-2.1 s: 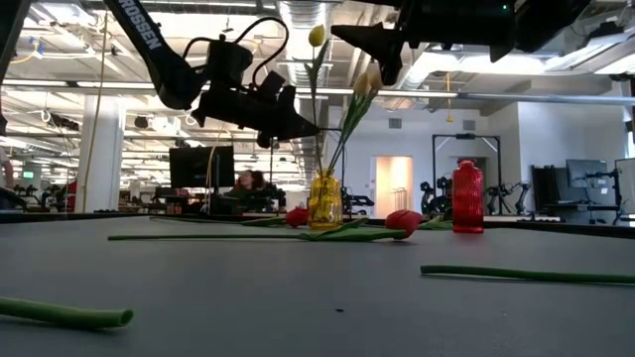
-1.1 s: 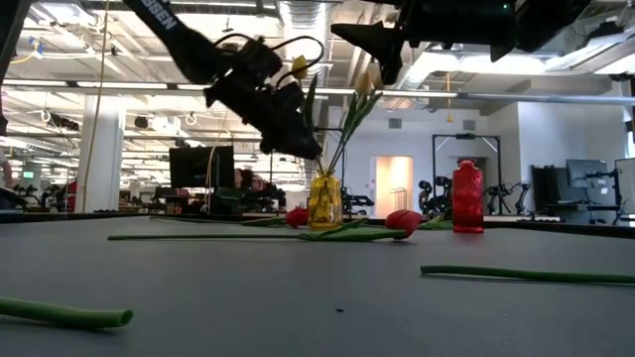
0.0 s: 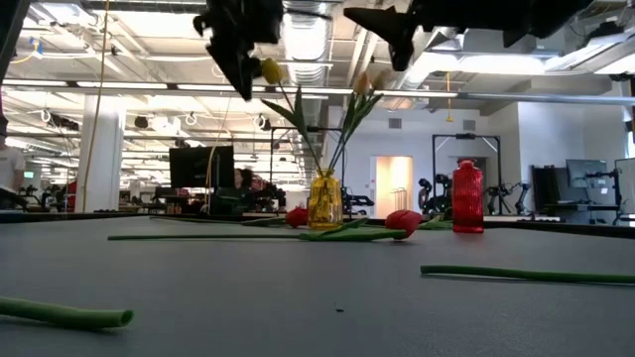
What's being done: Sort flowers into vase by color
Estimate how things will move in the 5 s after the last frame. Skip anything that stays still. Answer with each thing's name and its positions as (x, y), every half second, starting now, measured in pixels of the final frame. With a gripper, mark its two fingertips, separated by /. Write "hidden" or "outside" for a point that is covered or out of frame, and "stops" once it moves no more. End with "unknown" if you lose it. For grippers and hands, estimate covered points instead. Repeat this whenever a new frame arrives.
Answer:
yellow tulip: (425, 225) (425, 225) (425, 225) (425, 225) (425, 225) (425, 225) (425, 225) (425, 225) (433, 224) (441, 209) (438, 156)
robot's left gripper: (245, 98)/(238, 89) (271, 29)/(271, 25) (297, 39)/(301, 36) (287, 28)/(292, 22) (283, 7)/outside (279, 12)/(284, 2) stops
robot's right gripper: outside/(347, 13) outside/(376, 5) (381, 10)/(379, 44) (408, 93)/(416, 106) (406, 148)/(415, 154) (401, 183)/(404, 185) (407, 215)/(406, 215) (421, 233)/(415, 230) (430, 232)/(430, 232) (441, 210)/(441, 210) (433, 166)/(433, 165)

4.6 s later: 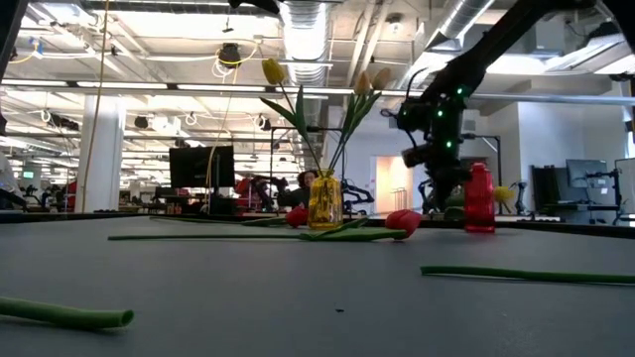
yellow tulip: (443, 205) (437, 144) (431, 88) (421, 49) (411, 11) hidden hidden hidden hidden hidden hidden
robot's left gripper: (278, 13)/(283, 3) (279, 12)/(284, 2) (273, 17)/(278, 6) (273, 15)/(277, 3) (271, 17)/(276, 4) outside outside outside outside outside outside
robot's right gripper: (439, 203)/(439, 203) (436, 153)/(436, 153) (420, 65)/(420, 65) (388, 17)/(388, 17) outside outside outside outside outside outside outside

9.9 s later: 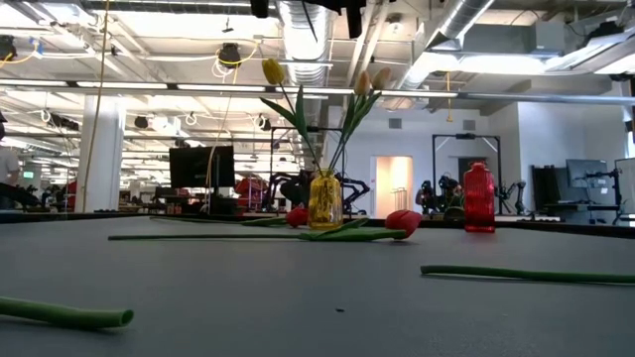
yellow tulip: (305, 7) (312, 5) (319, 4) (324, 3) (325, 3) (325, 3) (326, 3) (326, 3) (322, 5) (317, 7) (313, 13)
robot's right gripper: outside outside outside outside outside outside outside outside outside outside/(352, 6) outside

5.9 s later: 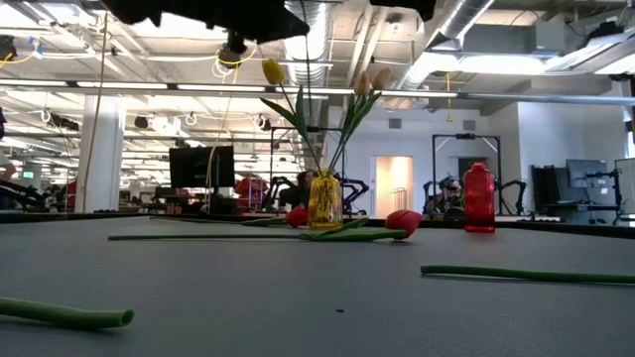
yellow tulip: (305, 24) (314, 37) (323, 50) (323, 58) (325, 73) (323, 79) (321, 82) (320, 89) (320, 100) (319, 115) (319, 122)
robot's left gripper: (309, 31)/(309, 31) (324, 61)/(324, 61) (328, 56)/(328, 56) (327, 64)/(327, 64) (331, 80)/(331, 80) (327, 90)/(327, 90) (328, 93)/(328, 93) (326, 98)/(326, 98) (334, 113)/(334, 113) (326, 136)/(326, 136) (321, 148)/(325, 149)
robot's right gripper: outside/(373, 4) outside/(375, 8) outside/(375, 9) outside/(375, 9) outside/(374, 12) outside/(378, 18) outside/(378, 18) outside/(377, 16) stops

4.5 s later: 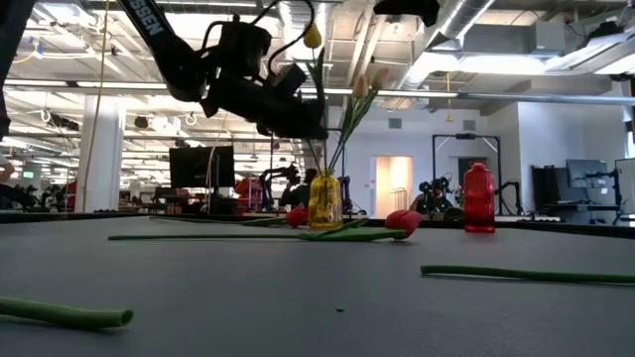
yellow tulip: (319, 115) (319, 122) (319, 129) (325, 131) stops
robot's left gripper: (326, 136)/(326, 136) (321, 148)/(325, 149) (308, 148)/(318, 150) (279, 106)/(281, 102) (270, 85)/(269, 78) (273, 80)/(270, 71) (273, 79)/(269, 70) (274, 78)/(269, 68) (254, 107)/(245, 97) (262, 176)/(251, 167) (268, 165)/(258, 156)
robot's right gripper: outside/(377, 13) outside/(377, 13) outside/(383, 21) outside/(412, 9) outside/(534, 44) outside outside outside outside outside outside

